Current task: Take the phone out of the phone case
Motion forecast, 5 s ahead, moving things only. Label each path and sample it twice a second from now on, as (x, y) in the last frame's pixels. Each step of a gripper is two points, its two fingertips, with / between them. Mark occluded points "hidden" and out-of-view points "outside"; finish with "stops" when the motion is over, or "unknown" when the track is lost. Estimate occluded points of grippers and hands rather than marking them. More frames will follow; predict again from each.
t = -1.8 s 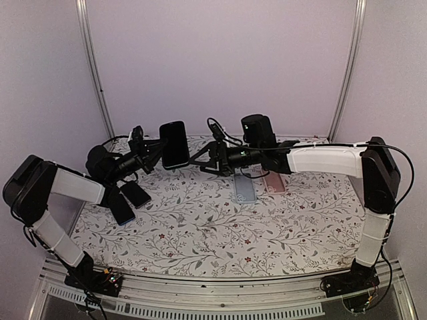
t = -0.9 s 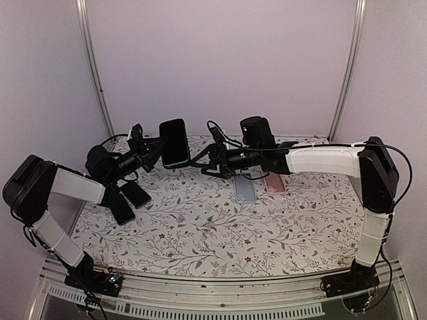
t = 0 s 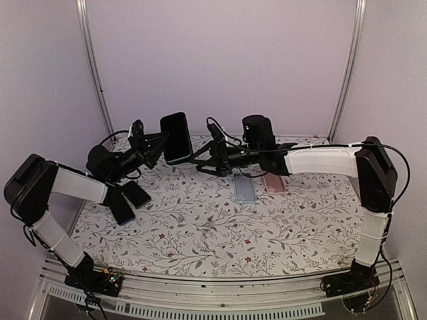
teal phone: (176, 137) (178, 136) (178, 141) (182, 148) (189, 151) (192, 151) (192, 155) (191, 154) (191, 154) (193, 154) hidden
black phone case: (176, 138) (178, 137) (178, 142) (182, 149) (190, 152) (193, 151) (193, 155) (193, 155) (193, 154) (194, 154) (201, 159)
robot's left gripper: (170, 137)/(169, 135) (172, 136)/(171, 135) (172, 141)/(171, 139) (178, 152)/(174, 142) (169, 158)/(175, 146) (170, 159)/(189, 157) (175, 163)/(198, 167) (179, 163)/(203, 170) (175, 162)/(199, 169) (178, 161)/(198, 170) (185, 163)/(200, 175)
robot's right gripper: (191, 159)/(199, 168) (189, 154)/(193, 161) (190, 157)/(190, 158) (192, 162)/(193, 163) (199, 167)/(200, 168) (200, 163)/(202, 164) (200, 166)/(202, 167) (199, 165)/(200, 166) (198, 165)/(200, 166) (197, 166)/(199, 167) (198, 172)/(200, 173)

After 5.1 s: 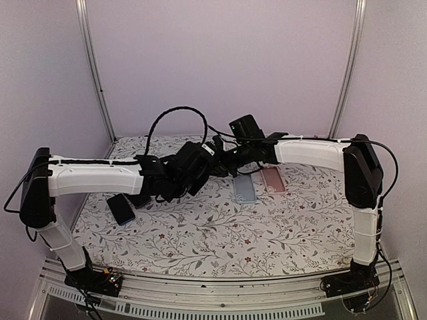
teal phone: hidden hidden hidden hidden (197, 159) (193, 156) (188, 163) (188, 201) stops
black phone case: (204, 161) (206, 163) (206, 163) (205, 163) (203, 165) (203, 166) (208, 164) (218, 163) (239, 164) (268, 163) (289, 163)
robot's left gripper: (187, 164)/(200, 175) (192, 169)/(199, 175) (196, 170)/(196, 171) (195, 166)/(196, 166) (192, 166)/(193, 166) (191, 159)/(191, 159) (183, 151)/(183, 151) (176, 148)/(176, 148) (178, 172)/(184, 173) (179, 185)/(189, 186) (176, 185)/(186, 185)
robot's right gripper: (199, 172)/(201, 173) (199, 173)/(200, 175) (200, 173)/(202, 174) (203, 170)/(204, 171) (205, 175)/(206, 176) (208, 176)/(210, 177) (214, 175)/(216, 176) (222, 174)/(224, 175) (241, 180)/(242, 181) (274, 172)/(276, 174) (298, 171)/(299, 172)

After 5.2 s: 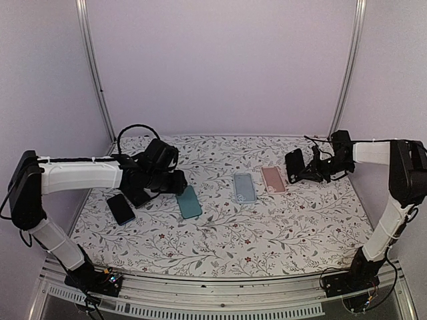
teal phone: (188, 201) (188, 201) (188, 201) (188, 201) (188, 201) (188, 201) (181, 197) (167, 187) (159, 182) (156, 181) (154, 182)
black phone case: (295, 166) (296, 176) (296, 179) stops
robot's left gripper: (176, 185)/(186, 184) (178, 191)/(188, 191) (174, 201)/(193, 199) (173, 204)/(198, 198) (174, 204)/(199, 198) (175, 207)/(199, 201) (176, 205)/(194, 199) (159, 191)/(173, 183) (152, 187)/(165, 178) (149, 187)/(162, 177) (145, 188)/(162, 176)
robot's right gripper: (300, 175)/(302, 176) (300, 183)/(304, 186) (299, 181)/(314, 188) (297, 163)/(316, 171) (291, 156)/(309, 163) (289, 155)/(307, 162) (286, 155)/(304, 162) (279, 152)/(297, 158) (270, 151)/(288, 157) (266, 151)/(284, 157) (264, 152)/(283, 158)

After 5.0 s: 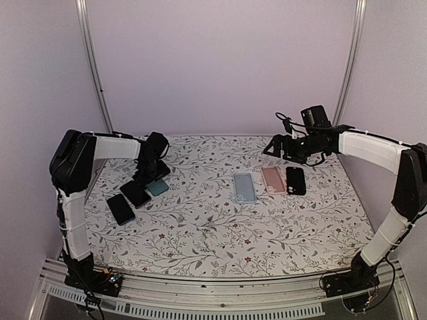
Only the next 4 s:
robot's left gripper: (145, 188)/(162, 176) (145, 181)/(165, 170) (148, 165)/(170, 157) (140, 154)/(162, 148) (109, 153)/(132, 153) (92, 171)/(115, 168) (94, 172)/(117, 171) (97, 163)/(120, 163) (97, 164)/(120, 164)
robot's right gripper: (264, 152)/(283, 158) (264, 152)/(283, 157) (271, 150)/(292, 154) (291, 151)/(314, 151) (319, 154)/(340, 158) (323, 166)/(345, 167) (321, 165)/(343, 164) stops

